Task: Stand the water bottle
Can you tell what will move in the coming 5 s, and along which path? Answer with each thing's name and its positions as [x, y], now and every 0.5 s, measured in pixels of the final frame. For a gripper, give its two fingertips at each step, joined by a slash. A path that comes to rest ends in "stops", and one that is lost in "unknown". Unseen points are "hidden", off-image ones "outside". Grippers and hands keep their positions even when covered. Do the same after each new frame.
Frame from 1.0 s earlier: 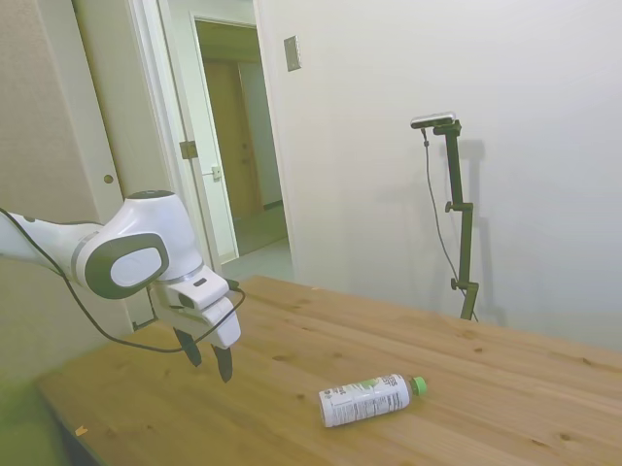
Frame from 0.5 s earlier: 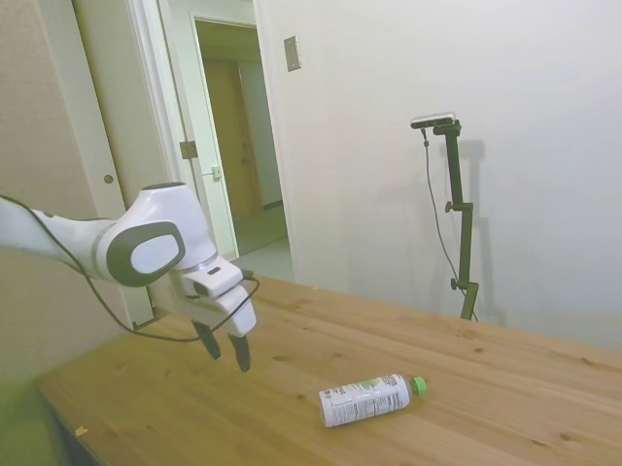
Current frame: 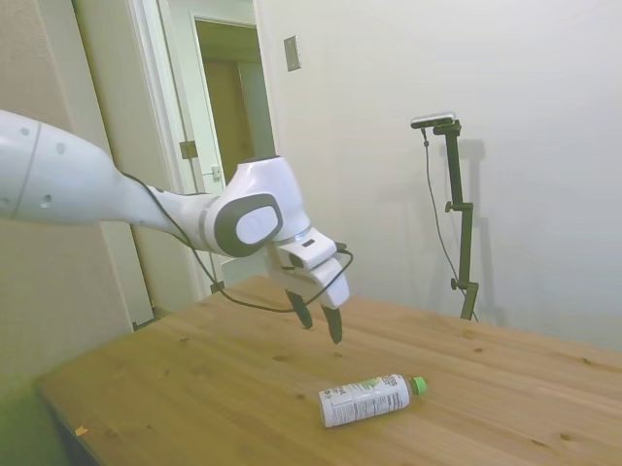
white-labeled bottle with green cap: [370, 400] [370, 400] [370, 400] [370, 400] [370, 400] [368, 397] [355, 387] [337, 355] [349, 332] [369, 313] [394, 294]
gripper: [342, 339]/[316, 326] [389, 349]/[365, 331] [414, 373]/[390, 352] [425, 402]/[402, 378] [427, 406]/[403, 381] [421, 404]/[404, 386] [410, 396]/[402, 386] [371, 327]/[366, 320] [372, 303]/[369, 298] [390, 280]/[388, 274] [407, 265]/[406, 260]

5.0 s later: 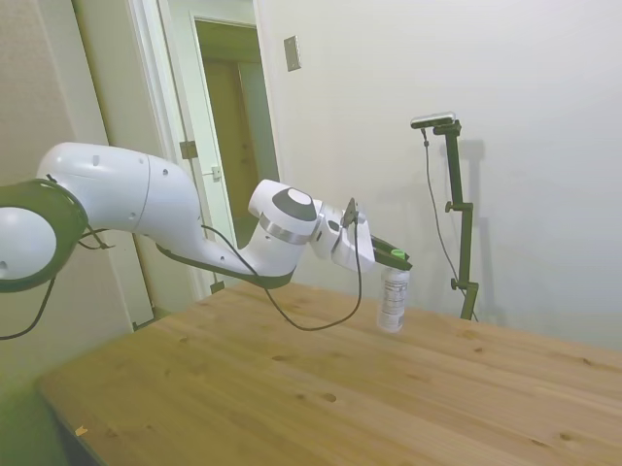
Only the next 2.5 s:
gripper: [407, 265]/[406, 260] [411, 277]/[410, 271] [411, 277]/[410, 272] [405, 274]/[403, 264] [361, 271]/[355, 258] [308, 316]/[294, 302]

